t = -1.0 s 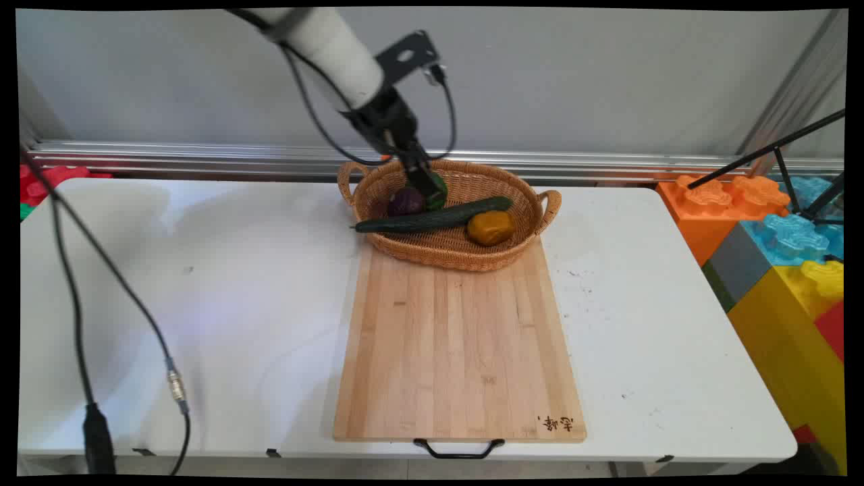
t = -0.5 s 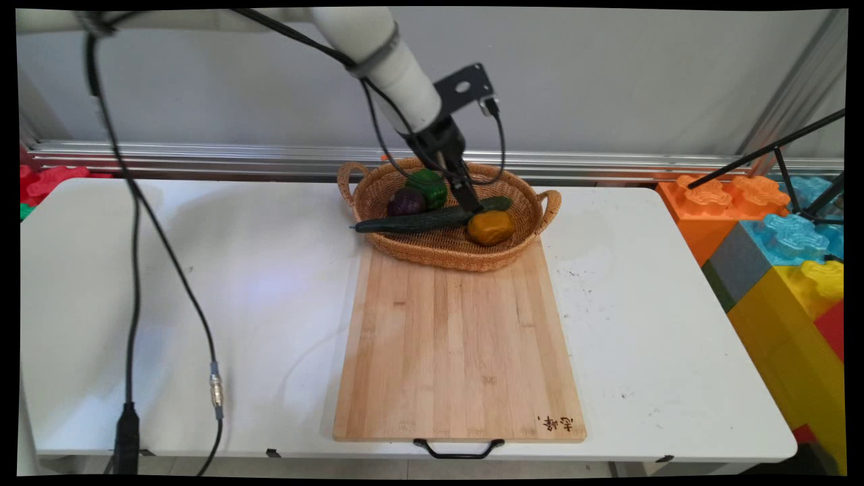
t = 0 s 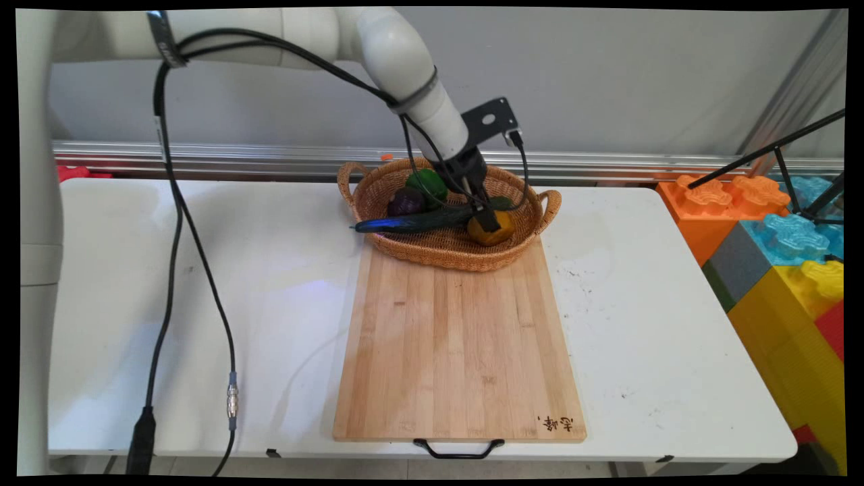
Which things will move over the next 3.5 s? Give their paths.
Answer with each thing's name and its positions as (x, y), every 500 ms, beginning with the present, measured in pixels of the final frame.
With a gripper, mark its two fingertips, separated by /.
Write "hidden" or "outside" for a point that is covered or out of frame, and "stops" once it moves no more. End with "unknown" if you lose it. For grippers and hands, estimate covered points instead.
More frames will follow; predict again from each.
yellow bell pepper: (491, 227) (491, 227) (491, 228) (495, 225) (501, 221) (507, 216) (502, 253) (495, 290)
robot gripper: (493, 231)/(487, 209) (497, 235)/(491, 213) (502, 239)/(495, 216) (508, 237)/(501, 214) (515, 232)/(507, 209) (522, 227)/(514, 204) (512, 266)/(505, 242) (501, 305)/(495, 279)

